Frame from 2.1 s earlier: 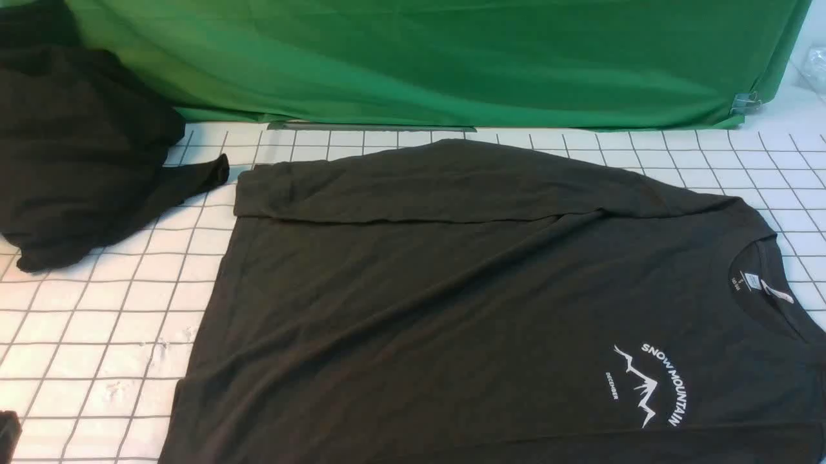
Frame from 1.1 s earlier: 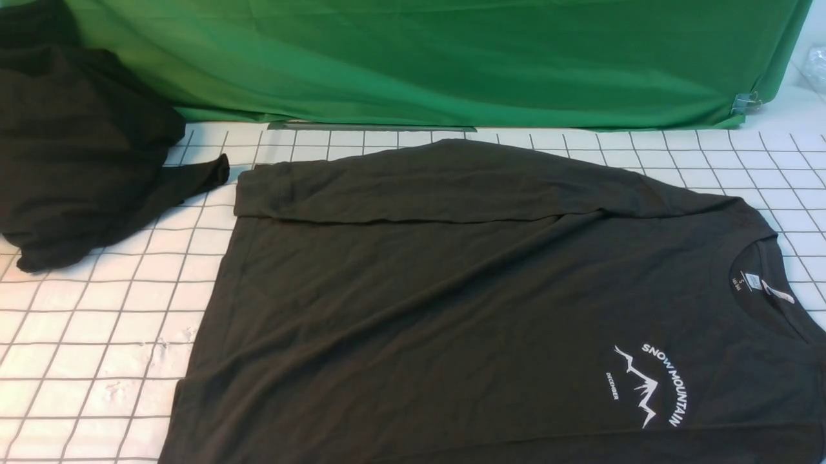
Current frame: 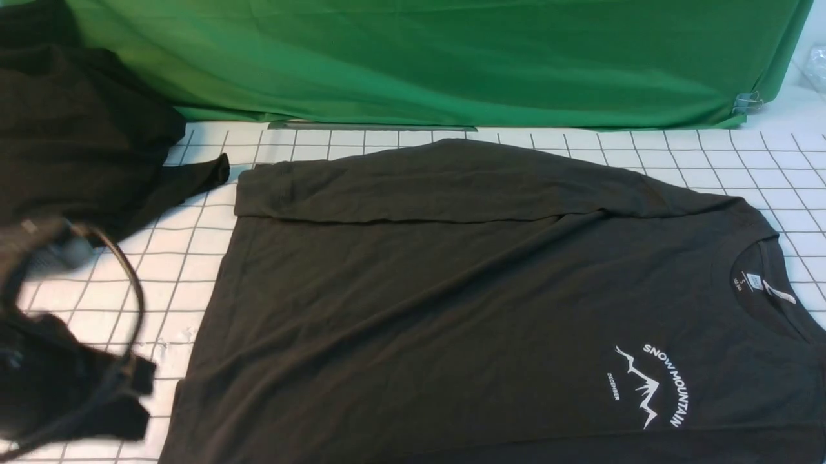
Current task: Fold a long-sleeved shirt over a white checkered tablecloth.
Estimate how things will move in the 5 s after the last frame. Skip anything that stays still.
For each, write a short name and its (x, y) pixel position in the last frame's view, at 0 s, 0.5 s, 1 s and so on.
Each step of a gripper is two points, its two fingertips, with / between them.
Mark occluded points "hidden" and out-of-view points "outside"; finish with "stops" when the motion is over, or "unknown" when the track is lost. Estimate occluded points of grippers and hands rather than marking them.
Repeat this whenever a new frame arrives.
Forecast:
robot's left gripper: (131, 412)/(131, 412) outside outside outside (253, 388)/(255, 389) (252, 213)/(254, 214) (239, 247)/(254, 258) (206, 169)/(255, 178) (214, 187)/(255, 183) (249, 191)/(270, 187) (242, 158)/(244, 158)
robot's right gripper: outside (785, 361)/(786, 361) (694, 379)/(694, 379) (693, 375)/(693, 375) (692, 359)/(692, 359) (689, 347)/(689, 346) (688, 340)/(689, 339) stops

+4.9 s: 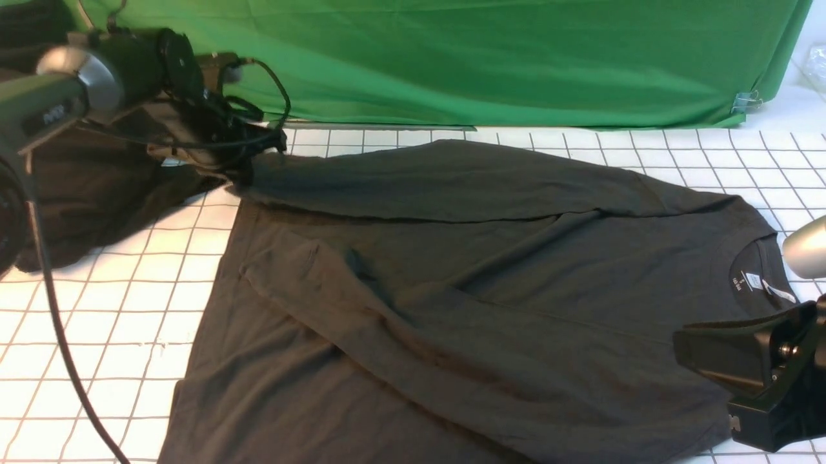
dark long-sleeved shirt: (475, 321) (475, 324) (473, 328) (472, 330) (472, 330) (472, 330) (472, 330) (472, 330) (462, 337) (454, 343) (453, 347)
robot's left gripper: (246, 172)/(249, 172) (246, 163)/(248, 163) (211, 311)/(214, 310) (184, 343)/(188, 342) (139, 445)/(198, 440) outside outside outside outside outside outside
robot's right gripper: (686, 342)/(691, 339) (764, 310)/(764, 310) (788, 338)/(788, 338) (783, 340)/(783, 340) (781, 341)/(782, 341) (779, 335)/(780, 335) (779, 337)/(781, 336) (779, 341)/(783, 340) (770, 444)/(773, 441) outside/(664, 461) outside

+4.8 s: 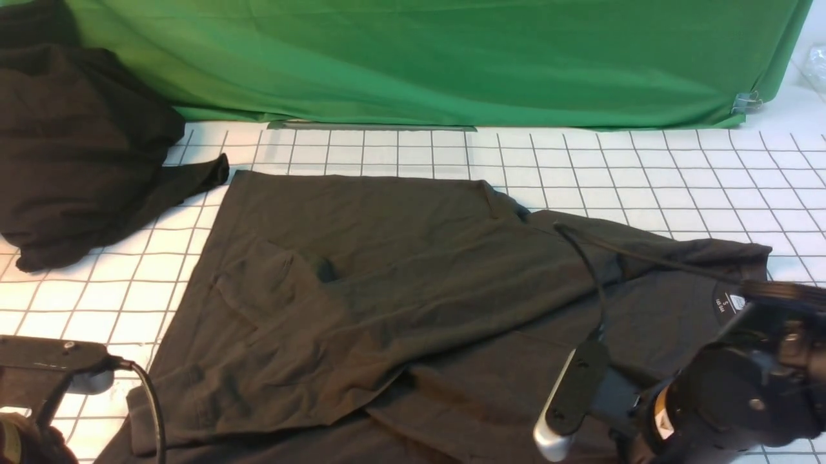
dark long-sleeved shirt: (454, 343) (452, 353) (452, 303) (444, 256) (454, 262) (460, 266) (460, 266) (460, 266) (460, 266) (462, 263) (465, 260)
robot's left gripper: outside outside (108, 267)/(112, 267) (180, 134)/(183, 133) (194, 152)/(203, 151) (166, 158)/(197, 153) (287, 181)/(287, 181) (342, 254)/(342, 254) (322, 315)/(322, 315) (311, 315)/(311, 315) (312, 315)/(312, 315)
robot's right gripper: outside/(632, 463) outside (667, 352)/(669, 349) (598, 207)/(600, 205) (555, 192)/(582, 168) (524, 192)/(525, 192) (510, 208)/(511, 208) (733, 155)/(735, 154) (738, 247)/(775, 245) (746, 249)/(748, 249) (764, 215)/(773, 213)

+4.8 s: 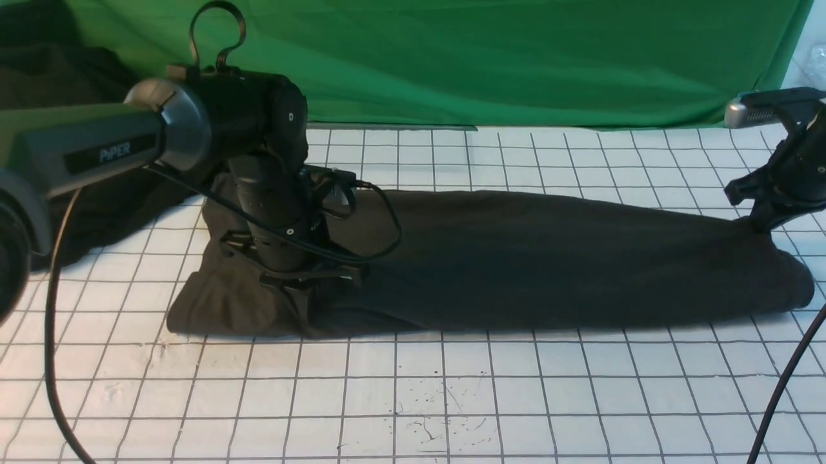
dark long-sleeved shirt: (465, 260) (465, 260) (465, 259) (465, 259) (474, 260) (497, 262) (474, 264) (451, 266) (429, 268) stops
robot's left gripper: (311, 315)/(311, 315) (306, 289)/(307, 289) (216, 284)/(216, 284) (156, 328)/(157, 328) (133, 224)/(133, 224) (89, 184)/(89, 184) (103, 167)/(103, 167) (112, 164)/(113, 164) (112, 165)/(113, 164) (168, 190)/(168, 190) (288, 208)/(295, 207)
robot's right gripper: (762, 224)/(764, 223) (760, 202)/(819, 200) (761, 232)/(818, 235) (748, 257)/(806, 261) (738, 288)/(780, 290) (821, 260)/(824, 260) (795, 98)/(799, 97) (442, 124)/(445, 124) (284, 218)/(320, 219) (457, 91)/(473, 85) (586, 217)/(587, 217)

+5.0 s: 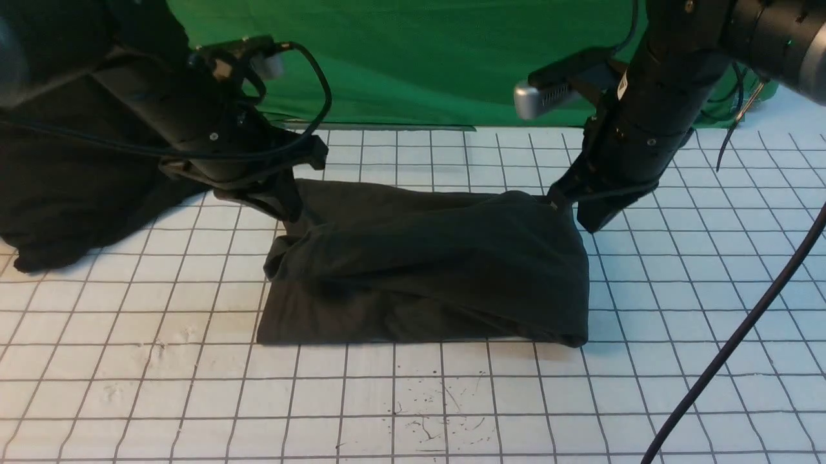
robot's left gripper: (288, 208)/(295, 207) (290, 247)/(324, 245) (310, 233)/(310, 233) (296, 217)/(304, 216) (306, 268)/(342, 266) (320, 217)/(323, 217) (306, 202)/(309, 202) (252, 206)/(291, 212) (283, 166)/(309, 166) (356, 279)/(357, 279) (335, 284)/(335, 284)
robot's right gripper: (586, 217)/(587, 217) (584, 219)/(585, 219) (581, 218)/(582, 217) (581, 217)/(582, 217) (578, 214)/(580, 213) (578, 214)/(580, 212) (567, 212)/(570, 211) (550, 214)/(553, 213) (537, 210)/(541, 208) (523, 287)/(525, 286) (582, 324)/(582, 324)

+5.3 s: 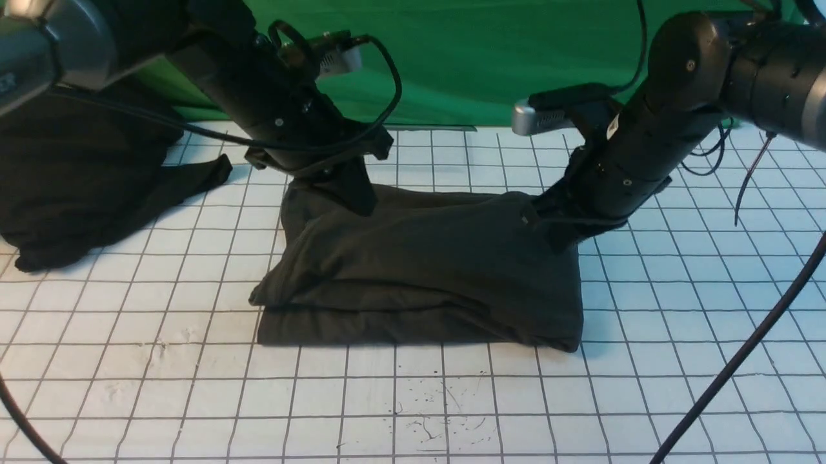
robot's left gripper: (370, 206)/(371, 206) (374, 323)/(375, 323) (310, 306)/(310, 306) (252, 224)/(254, 224) (259, 291)/(298, 297) (282, 296)/(285, 297) (255, 284)/(258, 285) (191, 265)/(230, 284) (375, 260)/(375, 260) (334, 300)/(334, 300) (270, 129)/(270, 129)
robot's right gripper: (556, 245)/(556, 245) (524, 339)/(524, 339) (583, 339)/(583, 339) (649, 247)/(650, 247) (647, 248)/(647, 248) (618, 256)/(618, 256) (575, 286)/(575, 286) (562, 285)/(563, 285) (549, 300)/(549, 300) (561, 335)/(561, 335) (748, 63)/(749, 63)

